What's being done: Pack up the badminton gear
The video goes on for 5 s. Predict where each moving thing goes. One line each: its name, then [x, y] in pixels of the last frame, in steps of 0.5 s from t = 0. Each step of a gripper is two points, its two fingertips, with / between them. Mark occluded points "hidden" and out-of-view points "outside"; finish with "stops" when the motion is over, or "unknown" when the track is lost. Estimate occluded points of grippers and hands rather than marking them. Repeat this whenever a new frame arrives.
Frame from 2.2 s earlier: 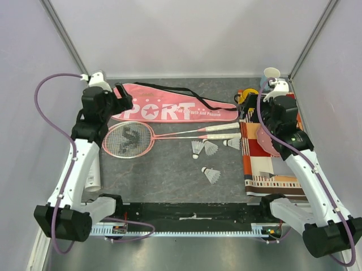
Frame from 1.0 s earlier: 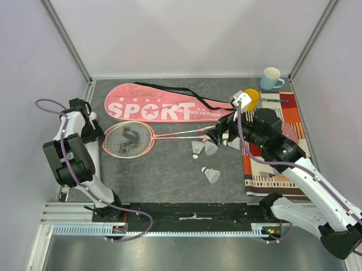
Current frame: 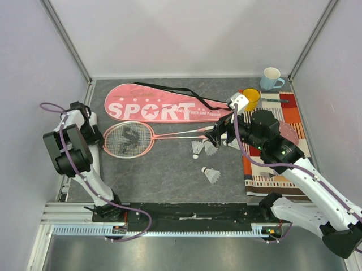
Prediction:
white shuttlecock tube: [92, 151] [92, 151] [87, 144] [77, 123] [129, 125] [158, 130] [164, 135] [165, 137] [165, 138] [164, 139] [163, 143]
clear round tube lid: [90, 115] [89, 114] hidden [55, 80] [123, 83] [162, 93] [174, 103] [179, 107] [180, 108] [181, 110] [182, 115]
robot's left gripper: [84, 156]/[100, 150] [83, 157]/[98, 151] [77, 150]/[92, 144] [74, 133]/[88, 124] [132, 119]/[146, 120] [155, 137]/[166, 146] [156, 138]/[168, 148] [157, 139]/[168, 149] [156, 139]/[168, 149] [155, 140]/[167, 150] [157, 142]/[168, 153]
robot's right gripper: [203, 132]/[218, 120] [203, 132]/[218, 120] [201, 133]/[216, 121] [198, 133]/[212, 122] [195, 134]/[209, 124] [199, 111]/[216, 101] [186, 101]/[200, 93] [187, 109]/[194, 105] [186, 111]/[190, 108] [189, 110]/[189, 110] [189, 112]/[189, 112]

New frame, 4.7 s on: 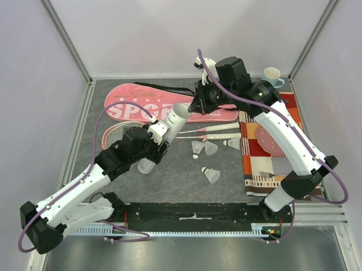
white shuttlecock tube: [164, 139] [163, 144] [163, 147] [163, 147] [163, 147] [161, 146] stops
clear round tube lid: [182, 111] [182, 117] [183, 120] [183, 120] [190, 123] [206, 137] [223, 150] [231, 158] stops
robot's left gripper: [155, 140]/[166, 150] [158, 142]/[170, 154] [164, 138]/[175, 150] [164, 138]/[175, 150] [164, 138]/[175, 150] [162, 138]/[174, 149] [158, 136]/[170, 147] stops
robot's right gripper: [189, 110]/[189, 110] [189, 114]/[189, 114] [188, 117]/[188, 117] [189, 117]/[189, 117] [192, 110]/[192, 110] [209, 100]/[209, 100] [236, 147]/[236, 147] [239, 158]/[239, 158] [233, 148]/[243, 150] [232, 139]/[238, 141] [233, 140]/[235, 140]

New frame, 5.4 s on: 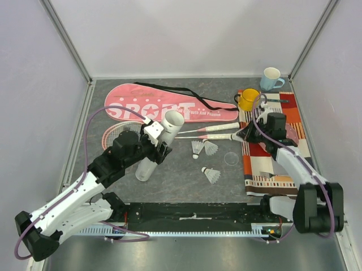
white shuttlecock: [238, 136] [214, 106] [192, 110] [183, 117] [181, 119] [180, 122] stops
robot's right gripper: [237, 134]/[237, 134] [209, 104]/[209, 104] [192, 113]/[192, 113] [184, 120]/[184, 120] [180, 123]/[180, 123] [180, 121]/[184, 117] [188, 115]/[194, 110] [222, 137]/[232, 138] [205, 149]/[211, 155] [207, 146]/[211, 150] [208, 145]/[211, 147]

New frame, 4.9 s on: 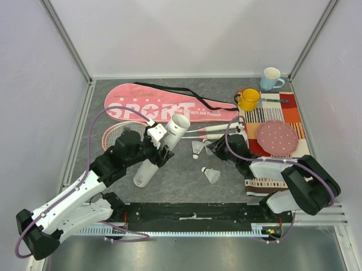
white shuttlecock tube: [162, 150] [162, 150] [162, 151] [163, 153] [165, 157] [166, 161] [167, 160] [167, 159] [164, 156] stops
white shuttlecock: [210, 147] [212, 146] [223, 119] [210, 111] [199, 124] [195, 131] [194, 133] [192, 135] [185, 132] [180, 129] [181, 131]
robot's left gripper: [164, 141]/[174, 153] [164, 141]/[174, 153] [164, 141]/[174, 153] [167, 143]/[176, 156] [170, 149]/[178, 161] [173, 152]/[179, 166] [173, 153]/[180, 167] [172, 152]/[179, 166] [167, 146]/[175, 159] stops
robot's right gripper: [208, 146]/[211, 149] [210, 146]/[210, 146] [223, 126]/[223, 126] [211, 117]/[211, 117] [200, 131]/[200, 131] [196, 137]/[196, 137] [193, 143]/[194, 138] [196, 142]/[200, 127] [216, 118]/[226, 113] [201, 136]/[208, 134] [194, 143]/[198, 140]

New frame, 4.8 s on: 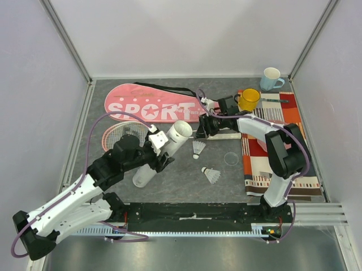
white shuttlecock: [198, 149] [199, 150] [205, 131] [207, 113] [196, 120] [189, 127] [186, 130] stops
robot's right gripper: [195, 138]/[199, 136] [195, 146]/[197, 144] [201, 136]/[201, 136] [207, 110]/[207, 110] [198, 118]/[198, 118] [184, 130]/[184, 130] [180, 133]/[185, 126] [226, 126]/[241, 122] [217, 178]/[228, 179] [211, 180]/[219, 182] [209, 171]/[214, 172]

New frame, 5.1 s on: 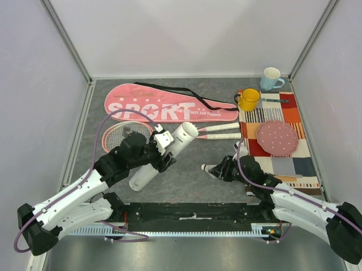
white shuttlecock: [212, 171] [213, 160] [219, 115] [207, 127] [197, 129] [194, 130] [193, 132] [192, 133] [192, 134] hidden hidden
robot's right gripper: [209, 171]/[213, 172] [211, 163]/[211, 163] [218, 120]/[218, 120] [209, 133]/[209, 133] [201, 134]/[201, 134] [195, 137]/[195, 137] [193, 137]/[196, 132] [199, 131]/[202, 126] [195, 131]/[195, 131] [187, 136]/[187, 136] [184, 136]/[184, 136]

